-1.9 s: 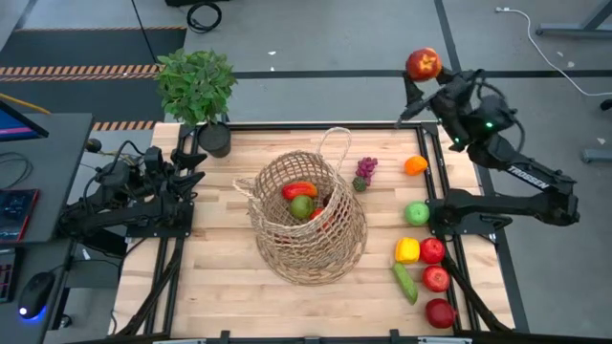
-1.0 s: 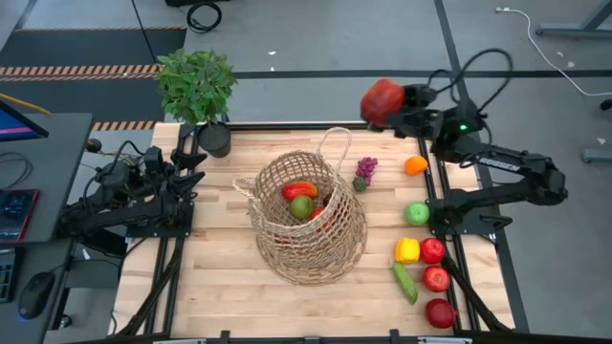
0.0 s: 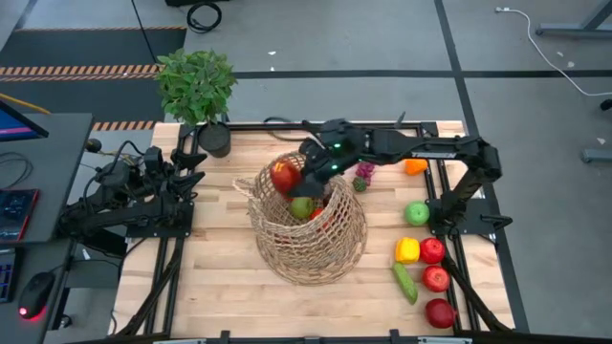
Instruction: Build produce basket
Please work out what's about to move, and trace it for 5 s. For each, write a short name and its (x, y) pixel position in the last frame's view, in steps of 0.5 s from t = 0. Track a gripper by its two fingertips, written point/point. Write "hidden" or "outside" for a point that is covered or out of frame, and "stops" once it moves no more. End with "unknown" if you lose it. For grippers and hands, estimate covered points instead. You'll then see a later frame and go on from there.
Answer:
red-yellow apple: (286, 178) (297, 193) (308, 207) (309, 229) (304, 240) (299, 252) stops
robot's right gripper: (286, 196)/(290, 184) (297, 199)/(304, 184) (320, 214)/(315, 193) (326, 234)/(311, 216) (317, 222)/(303, 200) (296, 181)/(292, 152) (351, 195)/(349, 165) (390, 247)/(394, 219) (409, 268)/(409, 242) (408, 266)/(407, 241) (405, 262)/(404, 241)

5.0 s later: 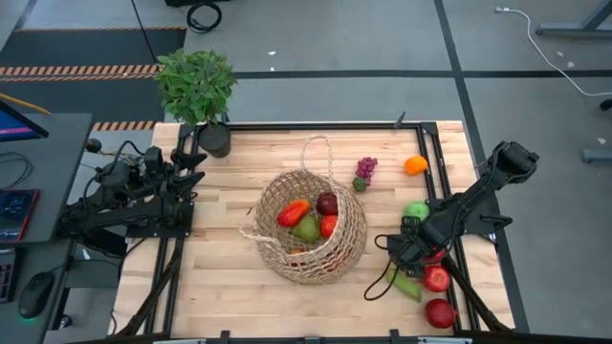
yellow bell pepper: hidden hidden (389, 217) (380, 213) (370, 209) (348, 189) (310, 162) (294, 157) (295, 168) (292, 161) (286, 164)
robot's right gripper: (405, 262)/(404, 241) (398, 252)/(397, 231) (388, 232)/(389, 208) (375, 225)/(370, 199) (370, 229)/(362, 204) (352, 208)/(349, 185) (294, 163)/(298, 154) (281, 150)/(282, 142) (292, 173)/(283, 159) (288, 173)/(286, 154) (281, 182)/(281, 166)

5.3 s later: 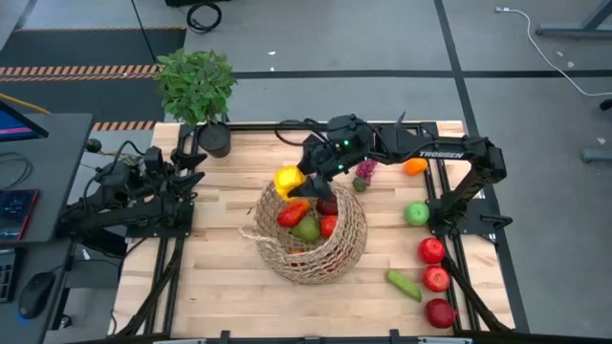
yellow bell pepper: (290, 183) (287, 188) (286, 187) (295, 197) (282, 180) (280, 180) (278, 188) (276, 197) (289, 214) (282, 223) (285, 235)
robot's right gripper: (288, 195)/(287, 178) (284, 201)/(286, 183) (284, 199)/(286, 179) (295, 210)/(295, 191) (279, 192)/(280, 174) (276, 192)/(277, 173) (289, 205)/(282, 178) (281, 205)/(275, 179) (297, 224)/(287, 204) (302, 228)/(293, 203) (304, 181)/(308, 151)

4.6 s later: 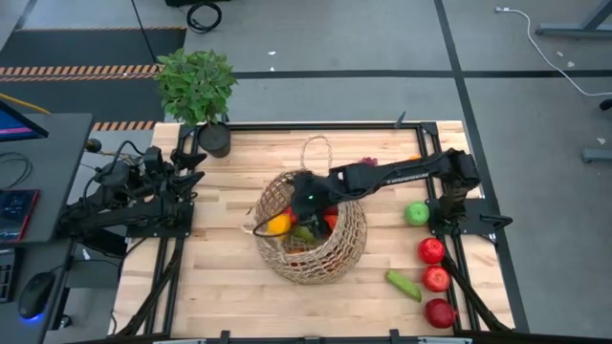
yellow bell pepper: (279, 225) (286, 237) (290, 241) stops
green apple: (417, 213) (417, 213) (417, 213) (417, 213) (417, 213) (417, 213) (417, 213) (417, 213) (417, 215) (403, 198) (386, 177)
robot's right gripper: (300, 226)/(292, 200) (314, 163)/(322, 134) (379, 172)/(391, 153) (390, 200)/(401, 183) (400, 216)/(412, 198) (405, 216)/(416, 196) (412, 218)/(428, 201) (412, 219)/(426, 201) (414, 226)/(425, 207) (409, 221)/(419, 205) (389, 199)/(402, 187)

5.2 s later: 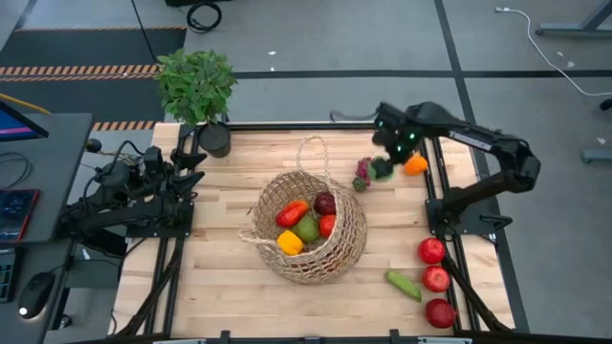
green apple: (380, 169) (353, 169) (326, 168) (301, 177) (286, 199) (284, 209) (290, 218) stops
robot's right gripper: (377, 179)/(391, 168) (343, 128)/(342, 117) (339, 136)/(329, 124) (307, 194)/(302, 172) (292, 219)/(289, 194) (293, 221)/(291, 195) (299, 226)/(292, 203) (300, 230)/(292, 205) (298, 216)/(294, 188) (312, 177)/(315, 148) (355, 138)/(368, 114)

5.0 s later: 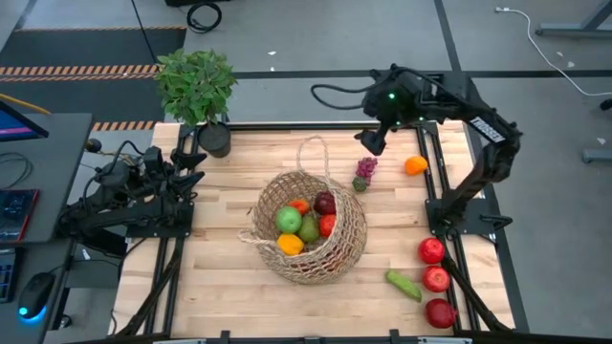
green cucumber: (404, 285) (404, 285) (404, 285) (404, 285) (404, 285) (404, 286) (406, 287) (380, 282) (365, 276) (365, 269) (365, 269)
robot's right gripper: (355, 138)/(368, 114) (372, 198)/(381, 176) (369, 233)/(381, 216) (387, 277)/(394, 256) (399, 285)/(406, 264) (398, 283)/(405, 263) (392, 282)/(397, 271) (361, 286)/(360, 278) (358, 256)/(351, 253) (360, 254)/(352, 251) (356, 238)/(348, 233)

